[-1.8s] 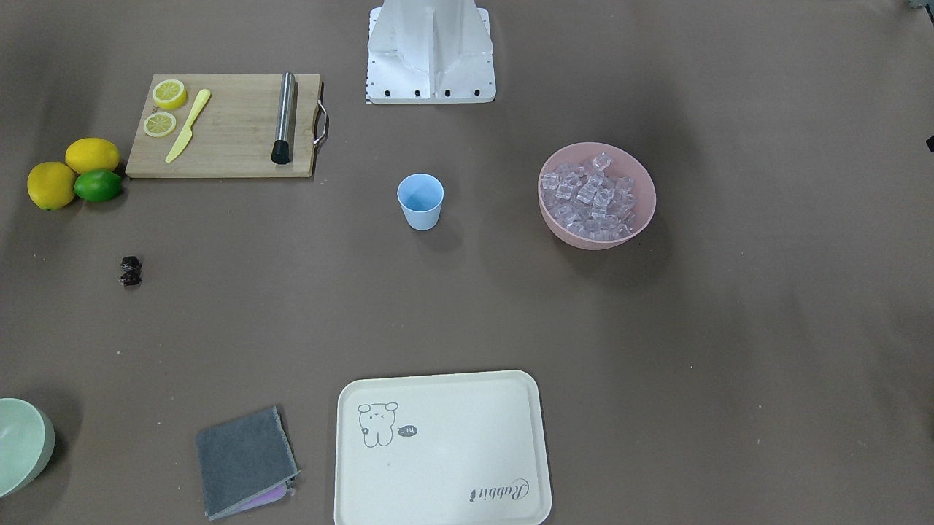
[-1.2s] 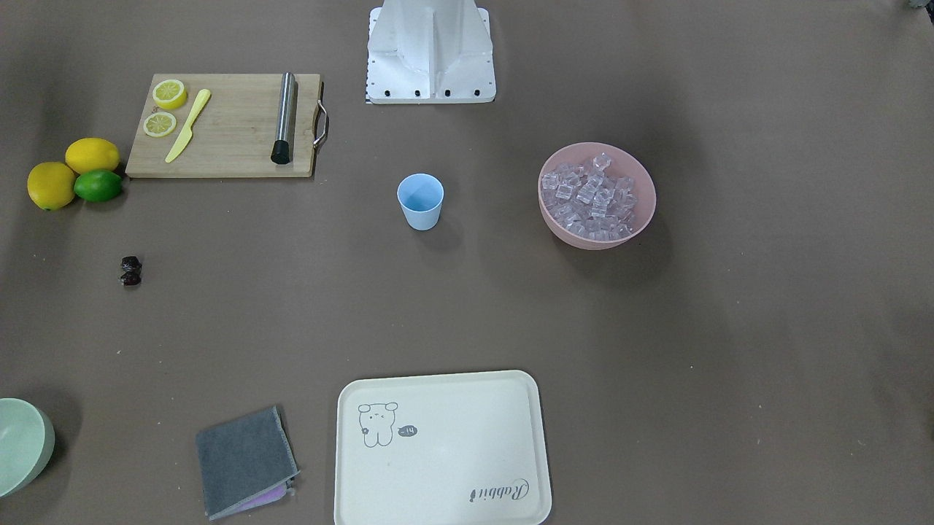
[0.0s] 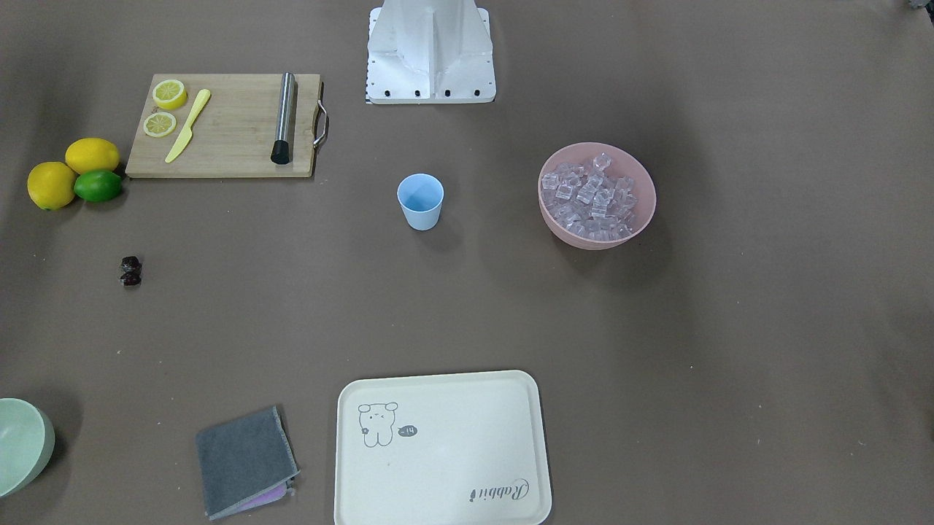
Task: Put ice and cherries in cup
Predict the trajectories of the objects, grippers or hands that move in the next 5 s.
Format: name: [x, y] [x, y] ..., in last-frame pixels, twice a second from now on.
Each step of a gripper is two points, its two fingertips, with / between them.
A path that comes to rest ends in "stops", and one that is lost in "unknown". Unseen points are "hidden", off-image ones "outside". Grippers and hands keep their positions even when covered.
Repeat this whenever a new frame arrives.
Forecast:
clear ice cube: [601, 162] [601, 162] [601, 162] [601, 162] [601, 162] [602, 162] [604, 162] [590, 164] [550, 168] [510, 173] [460, 173]
robot's left gripper: outside outside/[894, 178] [783, 195]/[730, 166] [671, 187]/[624, 161] [626, 178]/[586, 155] [624, 179]/[593, 162] [613, 175]/[592, 163] [605, 168]/[594, 162] [596, 166]/[585, 159] [522, 180]/[510, 174] [452, 179]/[440, 175]

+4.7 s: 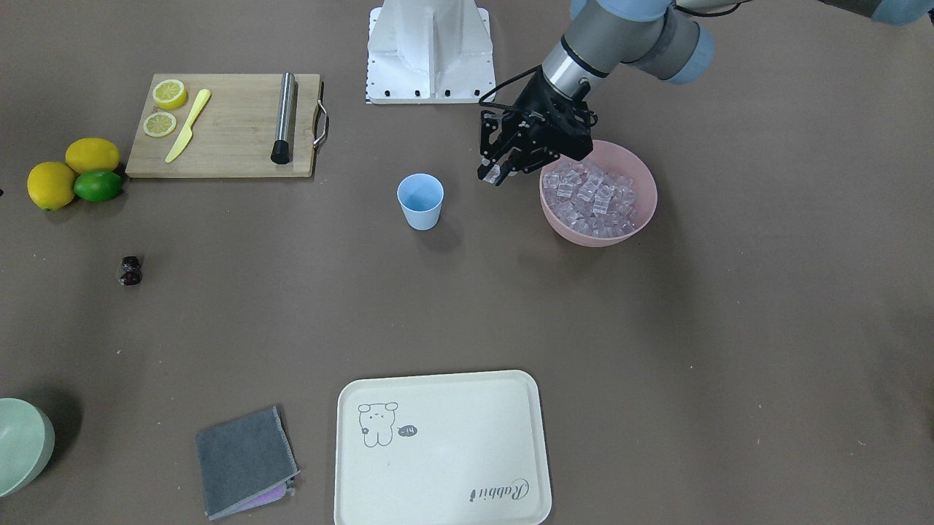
clear ice cube: [493, 175] [437, 171] hidden hidden hidden hidden hidden hidden hidden hidden hidden
robot's left gripper: [495, 182]/[482, 177] [436, 177]/[423, 174] [431, 179]/[418, 175] [450, 181]/[409, 169] [482, 178]/[434, 159] [582, 183]/[533, 162] [639, 191]/[591, 171] [624, 195]/[579, 178] [623, 201]/[580, 184] [621, 200]/[580, 185] [606, 198]/[584, 189]

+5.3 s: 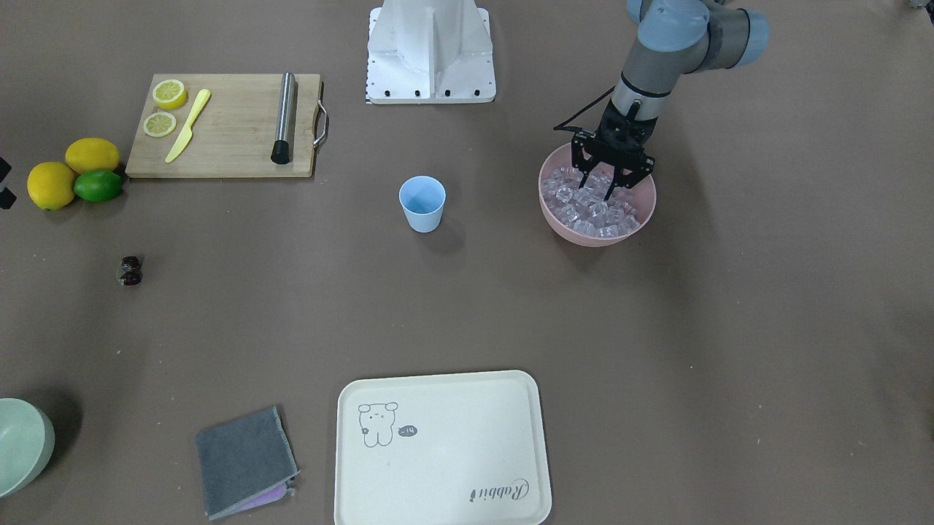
clear ice cube: [594, 188] [549, 188] [505, 187] [471, 191] [447, 198] [423, 206] stops
robot's left gripper: [605, 197]/[583, 188] [600, 186]/[578, 176] [534, 189]/[511, 180] [461, 189]/[437, 183] [436, 184]/[411, 179] [439, 179]/[400, 170] [466, 170]/[415, 158] [604, 163]/[546, 153] [808, 167]/[739, 156] [920, 182]/[844, 171] outside/[858, 172]
robot's right gripper: [9, 206]/outside [9, 206]/outside [9, 207]/outside [11, 207]/outside [13, 207]/outside [16, 209]/outside [29, 219]/outside [60, 228]/outside [87, 237]/[25, 242] [114, 261]/[73, 264] [137, 267]/[109, 269]

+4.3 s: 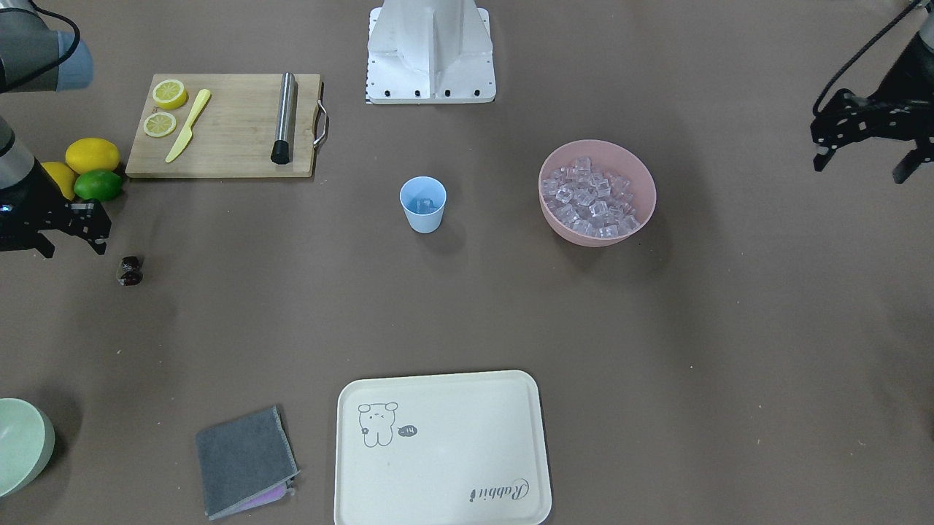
dark cherries: [131, 270] [131, 270] [131, 270] [149, 266] [228, 249] [306, 232] [360, 215] [406, 198] [429, 194] [431, 202] [432, 206]
robot's left gripper: [889, 178]/[815, 167] [933, 182]/[857, 172] outside/[858, 172] outside/[858, 173] outside/[858, 173] outside/[859, 173] outside/[858, 173] outside/[858, 171] outside/[858, 171] outside/[889, 167] outside
robot's right gripper: [101, 250]/[49, 254] [129, 267]/[98, 270] [137, 266]/[114, 267] [128, 266]/[127, 267] [164, 264]/[163, 264] [282, 237]/[280, 237] [390, 182]/[388, 182] [423, 163]/[421, 163] [434, 166]/[407, 166] [429, 176]/[372, 175] [334, 206]/[270, 207]

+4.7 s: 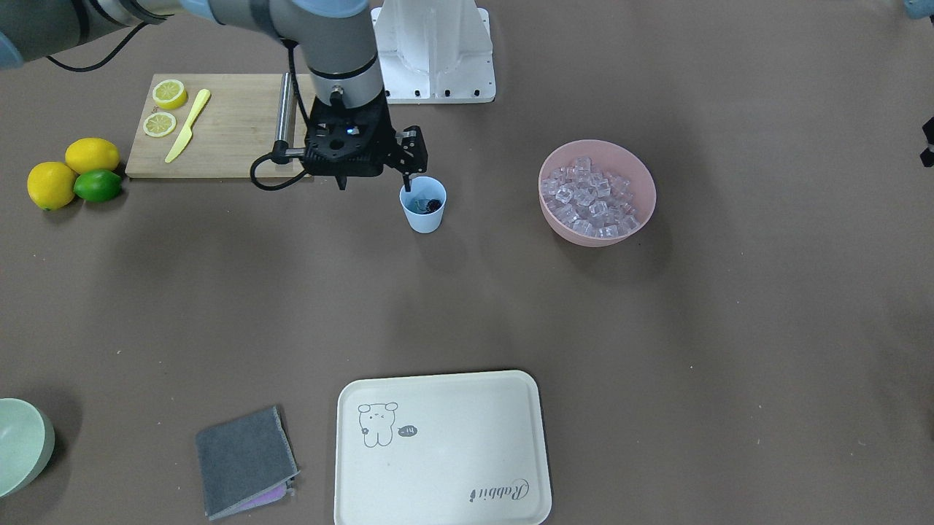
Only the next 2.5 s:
robot's left gripper: outside/[930, 162] outside stops
robot's right gripper: [405, 188]/[345, 187] [270, 220]/[202, 223] [77, 229]/outside outside outside outside

